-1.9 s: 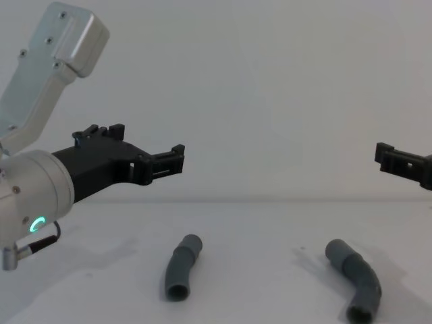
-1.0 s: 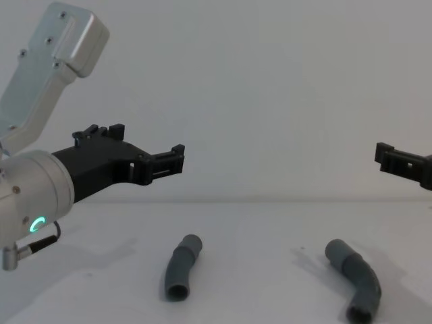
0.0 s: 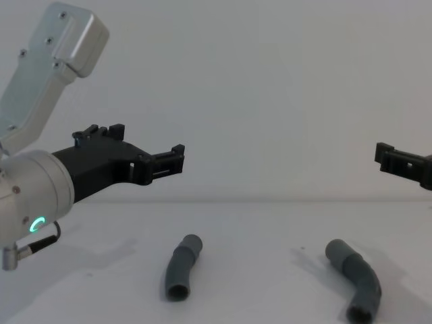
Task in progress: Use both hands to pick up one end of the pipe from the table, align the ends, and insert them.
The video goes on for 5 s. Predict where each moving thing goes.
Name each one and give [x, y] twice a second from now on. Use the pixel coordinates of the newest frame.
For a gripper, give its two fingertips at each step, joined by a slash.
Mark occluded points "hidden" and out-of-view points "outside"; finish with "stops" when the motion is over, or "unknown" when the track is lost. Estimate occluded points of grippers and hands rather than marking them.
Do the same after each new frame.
robot's left gripper: [124, 129]/[180, 152] [124, 129]/[180, 152] [129, 143]/[185, 166] [131, 175]/[189, 194] [136, 194]/[194, 210] [149, 210]/[206, 228] [155, 228]/[212, 245] [161, 239]/[217, 257] [166, 248]/[222, 266] [168, 252]/[225, 270] [170, 253]/[223, 270]

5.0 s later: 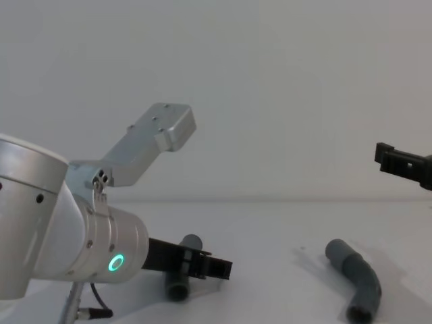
gray hose with white connector: [183, 265] [193, 267] stops
robot's left gripper: [170, 253]/[223, 270] [182, 257]/[210, 266] [186, 258]/[205, 265] stops
robot's right gripper: [379, 146]/outside [379, 146]/outside [379, 146]/outside [373, 162]/outside [355, 204]/[414, 187] [352, 225]/[409, 205] [357, 244]/[411, 223] [354, 262]/[407, 242] [349, 267]/[402, 249] [337, 272]/[388, 253] [329, 274]/[380, 255]

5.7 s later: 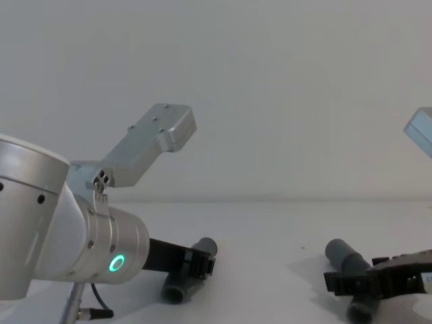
gray hose with white connector: [191, 269] [191, 269] [191, 269] [191, 269] [191, 269] [192, 266] [197, 243] [204, 217] [210, 202] [215, 190] [220, 178]
gray hose with open socket: [358, 277] [357, 279] [359, 281] [360, 275] [364, 243] [374, 209] [394, 187] [408, 184] [412, 188] [411, 195] [411, 202]
robot's left gripper: [186, 258]/[205, 265] [186, 258]/[205, 265] [186, 258]/[205, 265] [186, 258]/[205, 265] [186, 258]/[205, 265] [186, 258]/[206, 264] [194, 235]/[213, 242] [206, 204]/[223, 214] [222, 198]/[236, 209] [227, 186]/[239, 197] [229, 174]/[239, 184]
robot's right gripper: [326, 277]/[373, 260] [336, 274]/[360, 265] [345, 271]/[354, 268] [344, 271]/[353, 268] [343, 243]/[351, 239] [355, 194]/[362, 189] [380, 175]/[385, 169] [401, 182]/[403, 173] [405, 176]/[407, 166] [404, 185]/[404, 174] [403, 201]/[402, 188]

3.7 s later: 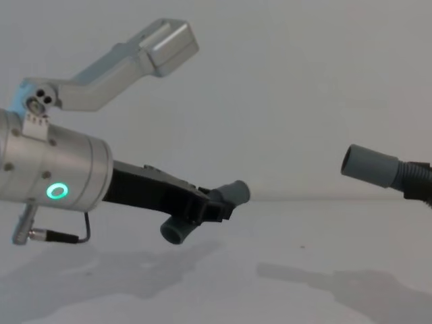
gray hose with white connector: [207, 209] [212, 197] [217, 185] [222, 178] [225, 188] [226, 191] [225, 192] [224, 192] [221, 191] [218, 194] [217, 197]
gray hose with open socket: [412, 184] [412, 191] [411, 198] [410, 204] [408, 205] [405, 203] [401, 201] [399, 197] [396, 193] [387, 196] [383, 198]
robot's left gripper: [213, 199]/[229, 210] [226, 195]/[239, 207] [227, 180]/[238, 191] [231, 173]/[241, 183] [235, 186]/[244, 195] [236, 188]/[243, 198] [235, 191]/[242, 199] [233, 190]/[239, 198] [231, 190]/[237, 197] [227, 192]/[234, 200] [226, 196]/[233, 204]
robot's right gripper: [404, 179]/[406, 170] [404, 177]/[406, 166] [404, 193]/[403, 181] [403, 203]/[402, 190] [401, 203]/[400, 190] [398, 201]/[397, 188] [395, 200]/[394, 188] [394, 194]/[393, 182] [390, 191]/[389, 179] [381, 194]/[380, 182] [376, 196]/[374, 184]

